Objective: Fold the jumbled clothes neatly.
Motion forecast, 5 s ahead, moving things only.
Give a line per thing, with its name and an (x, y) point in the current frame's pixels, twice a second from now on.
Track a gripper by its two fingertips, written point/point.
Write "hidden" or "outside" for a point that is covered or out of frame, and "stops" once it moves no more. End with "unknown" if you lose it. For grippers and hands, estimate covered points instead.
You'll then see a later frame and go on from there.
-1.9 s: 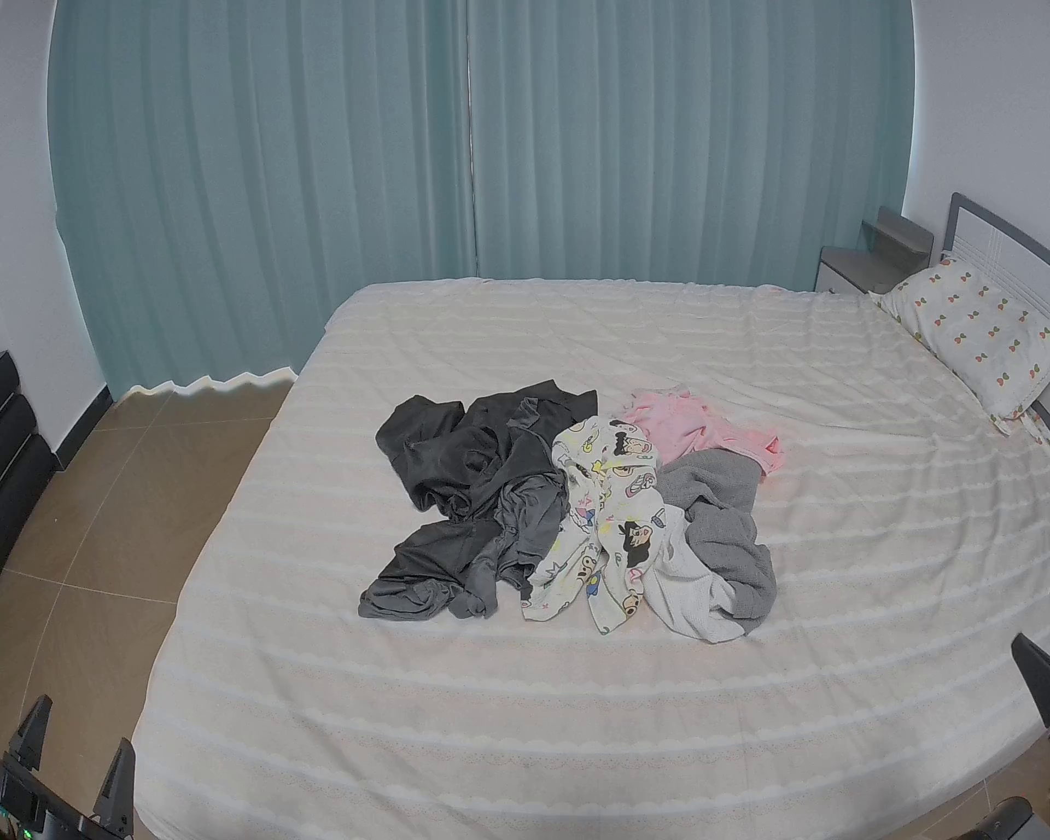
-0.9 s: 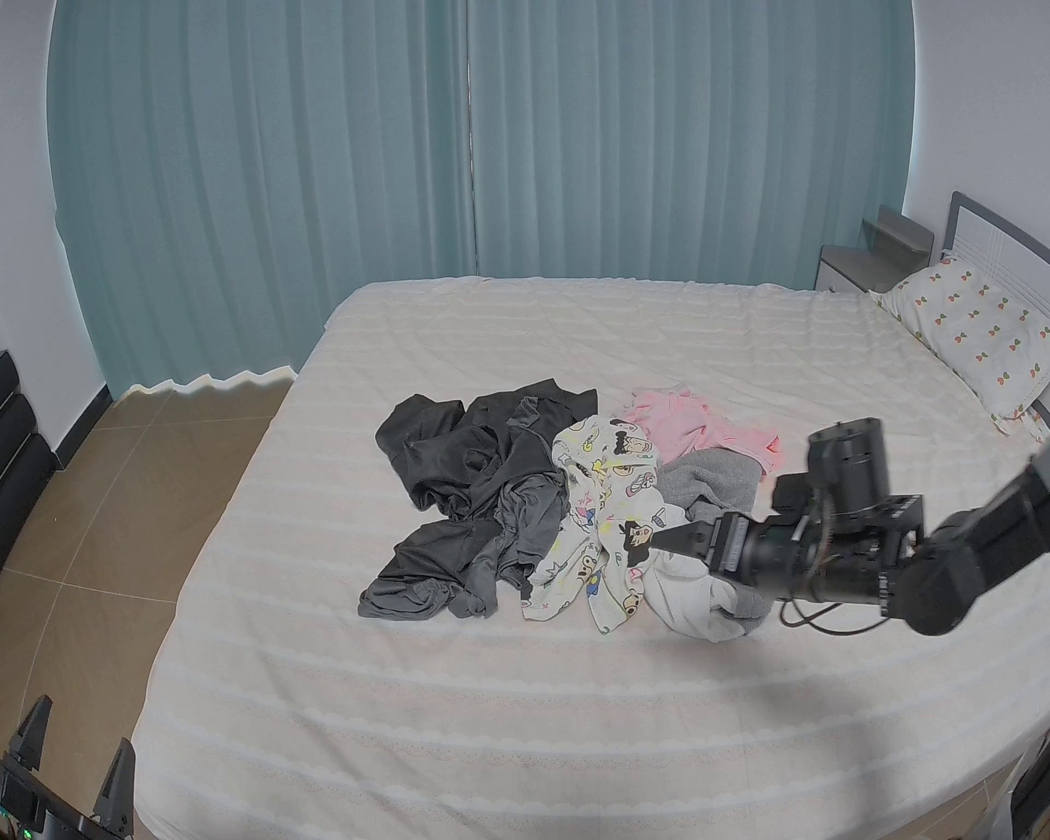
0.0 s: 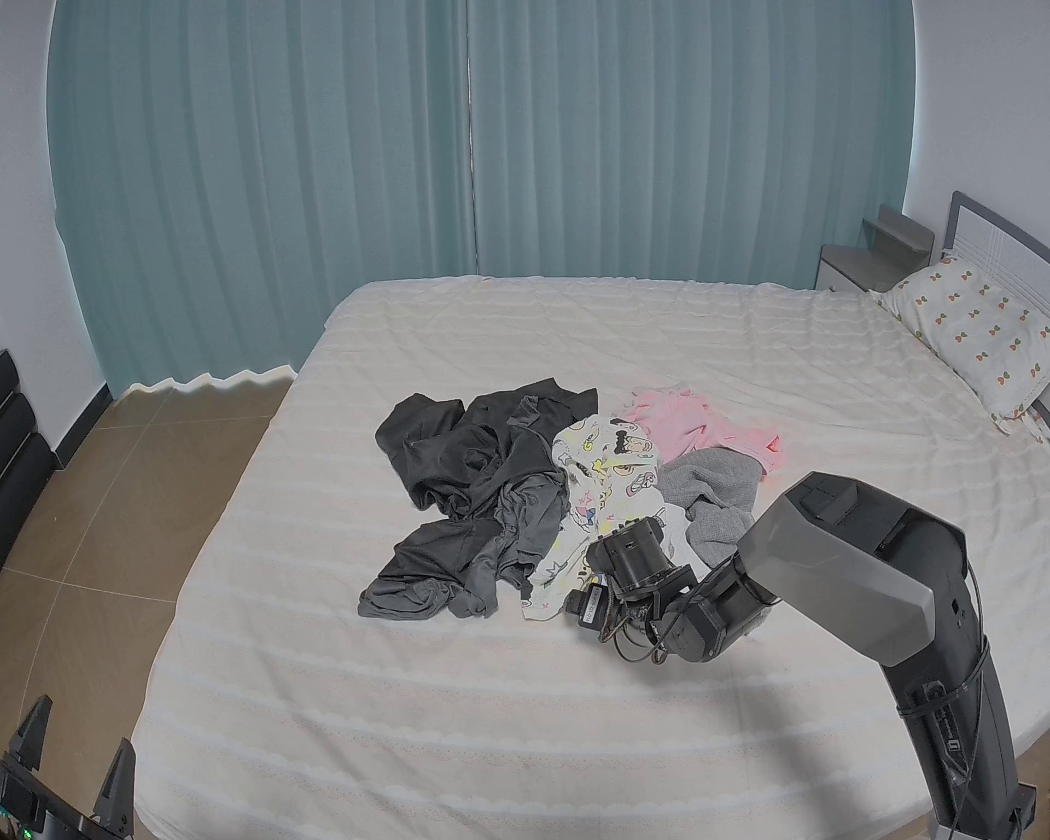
cartoon-print pajama shirt: (602, 517) (602, 515) (603, 513) (605, 510) (611, 506) (637, 494) (691, 461) (697, 433) (695, 422) stops
robot's left gripper: (51, 700)/(127, 741) (51, 700)/(127, 741) (51, 700)/(127, 741) (51, 700)/(127, 741) (51, 700)/(127, 742) (51, 699)/(127, 741) outside/(43, 697) (127, 572)/(157, 659) (353, 568)/(451, 626) (456, 542)/(564, 570) (511, 560)/(616, 588)
robot's right gripper: (576, 597)/(643, 617) (582, 576)/(643, 596) (609, 588)/(613, 589) (629, 600)/(633, 601) (666, 555)/(670, 557) (727, 426)/(730, 429) (775, 278)/(778, 282) (763, 185)/(765, 190) (743, 136)/(746, 142) stops

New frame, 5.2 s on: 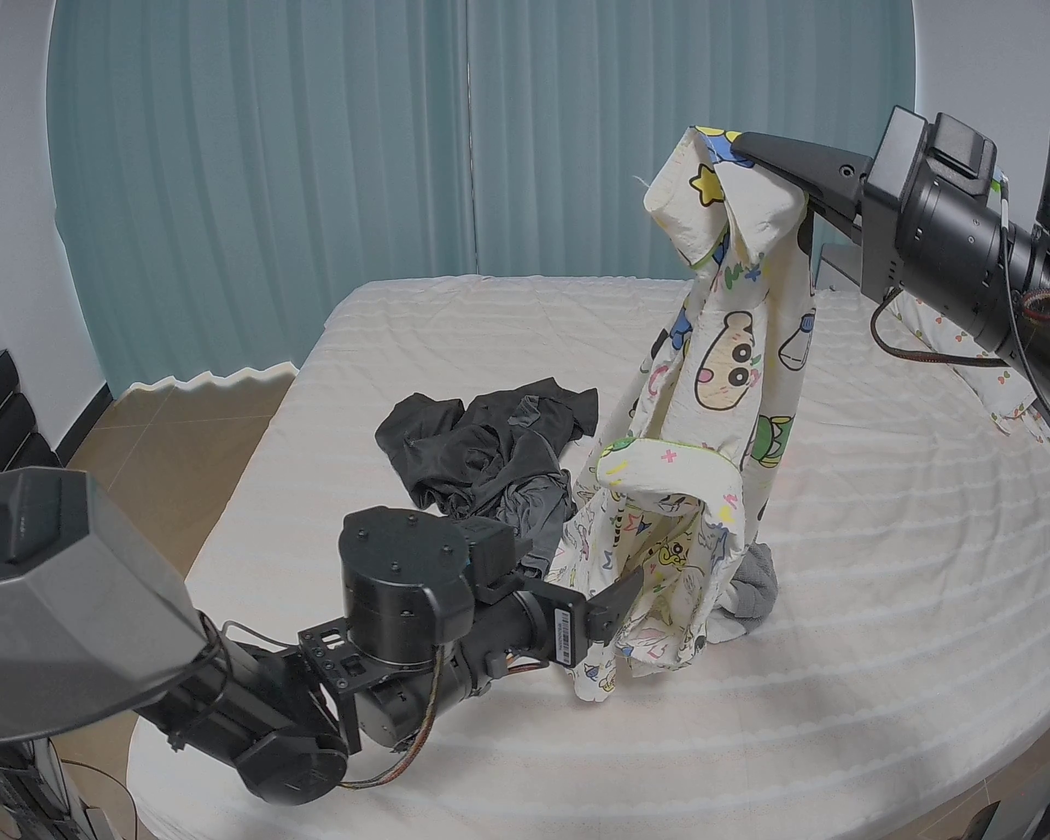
cartoon-print pajama shirt: (694, 420) (695, 420) (703, 416) (714, 411) (718, 424) (725, 471) (676, 538) (621, 546) (607, 525) (610, 596) (620, 612)
robot's left gripper: (532, 542)/(636, 567) (518, 522)/(617, 530) (500, 579)/(593, 594) (510, 611)/(598, 626) (544, 624)/(559, 625) (515, 564)/(519, 564) (434, 452)/(438, 451) (342, 335)/(346, 333) (315, 362)/(318, 360) (356, 484)/(360, 482) (377, 513)/(380, 511)
robot's right gripper: (737, 141)/(739, 147) (739, 144)/(741, 149) (758, 110)/(760, 116) (769, 96)/(771, 102) (775, 115)/(777, 121) (809, 191)/(811, 196) (806, 379)/(808, 382) (873, 284)/(875, 287) (883, 306)/(884, 310) (834, 417)/(836, 420) (819, 436)/(821, 439)

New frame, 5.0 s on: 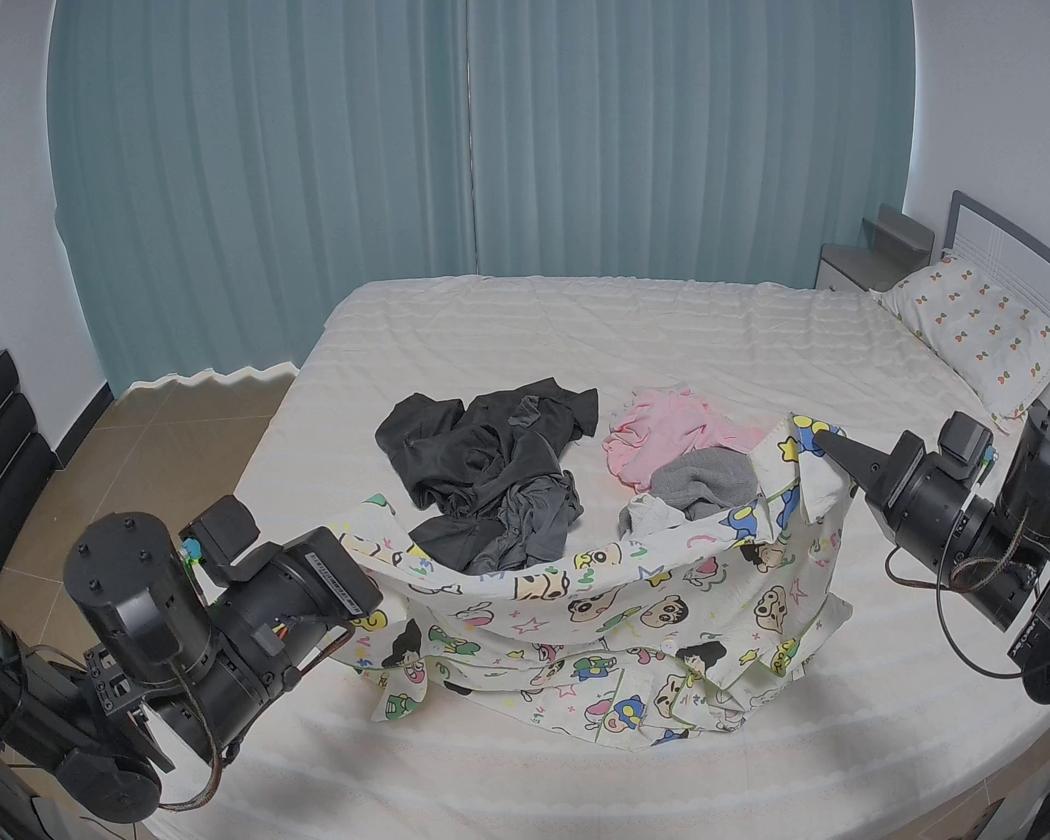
cartoon-print pajama shirt: (620, 612) (620, 604) (637, 581) (637, 581) (637, 587) (637, 592) (637, 594) (637, 595) (637, 596) (637, 592) (639, 583)
robot's left gripper: (377, 513)/(380, 511) (377, 512)/(380, 511) (371, 505)/(374, 504) (376, 506)/(379, 504) (382, 507)/(386, 506) (395, 510)/(399, 508) stops
robot's right gripper: (819, 436)/(821, 439) (826, 431)/(828, 433) (845, 408)/(847, 411) (851, 403)/(852, 406) (852, 402)/(853, 405) (852, 402)/(853, 405) (859, 393)/(861, 396) stops

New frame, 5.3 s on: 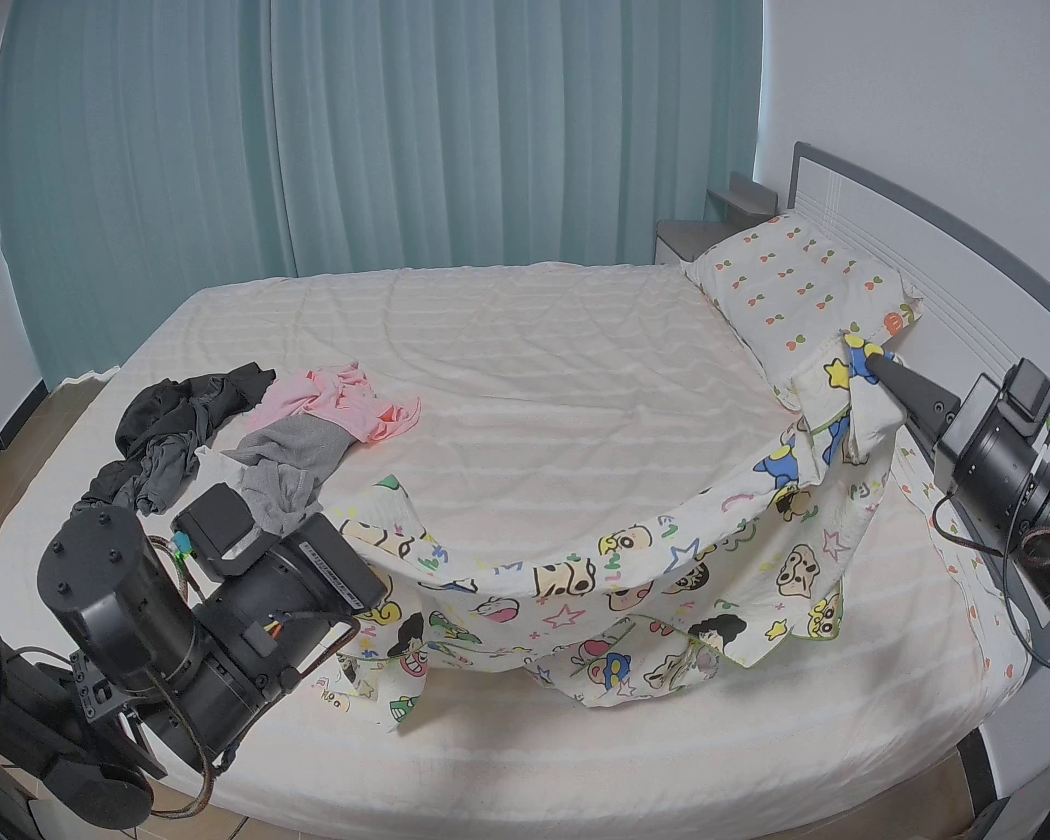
cartoon-print pajama shirt: (640, 577) (646, 556) (637, 587) (621, 586) (605, 585) (592, 594) (580, 609) (568, 625) (568, 639) stops
robot's left gripper: (387, 489)/(390, 487) (346, 473)/(349, 471) (291, 472)/(293, 470) (321, 486)/(324, 484) (364, 447)/(367, 444) (395, 425)/(398, 423) (426, 451)/(428, 449) (416, 477)/(419, 476) (376, 478)/(431, 442) (353, 493)/(407, 461) (333, 483)/(384, 441)
robot's right gripper: (878, 351)/(879, 354) (946, 302)/(945, 305) (969, 298)/(967, 301) (898, 340)/(898, 343) (832, 341)/(834, 344) (779, 349)/(782, 351) (737, 391)/(739, 393) (711, 418)/(714, 420) (685, 410)/(730, 439) (715, 436)/(758, 466) (755, 492)/(795, 523)

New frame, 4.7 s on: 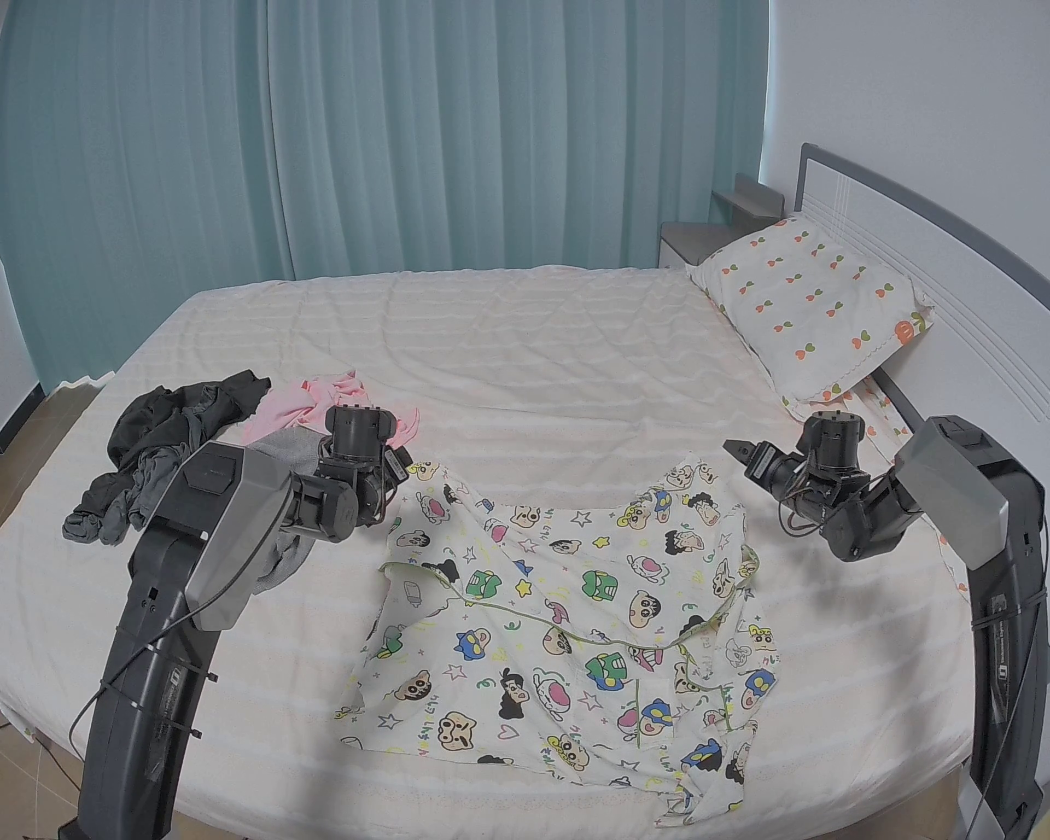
robot's left gripper: (341, 490)/(393, 455) (326, 499)/(376, 453) (326, 568)/(362, 506) (328, 610)/(352, 545) (330, 618)/(354, 554) (332, 623)/(357, 559) stops
robot's right gripper: (732, 453)/(775, 484) (763, 517)/(802, 545) (755, 569)/(795, 585) (762, 593)/(803, 602) (753, 610)/(798, 607) (711, 577)/(762, 571) (697, 536)/(749, 535) (692, 532)/(744, 539) (729, 534)/(774, 551) (721, 583)/(764, 590) (719, 590)/(762, 599)

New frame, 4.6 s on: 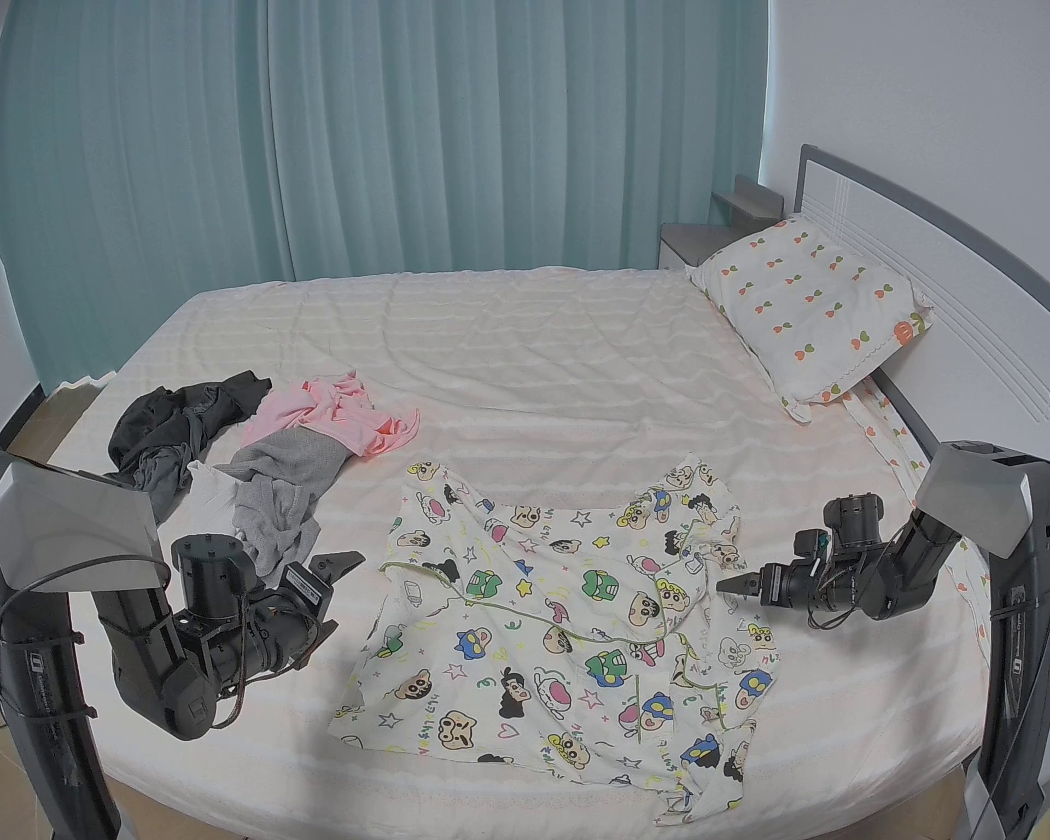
cartoon-print pajama shirt: (566, 643) (566, 643) (568, 642) (573, 640) (580, 636) stops
robot's left gripper: (334, 622)/(359, 560) (334, 623)/(360, 561) (334, 624)/(360, 562) (334, 624)/(360, 562) (334, 624)/(360, 562) (334, 624)/(360, 562) (334, 624)/(360, 562) (340, 628)/(367, 567) (334, 662)/(376, 614) (347, 697)/(402, 661) (351, 678)/(406, 641)
robot's right gripper: (716, 588)/(760, 595) (722, 591)/(764, 600) (745, 595)/(747, 595) (781, 580)/(783, 580) (807, 575)/(809, 575) (816, 571)/(818, 571) (821, 566)/(831, 571) (806, 551)/(846, 577) (752, 536)/(782, 578) (724, 597)/(755, 637) (722, 604)/(754, 644)

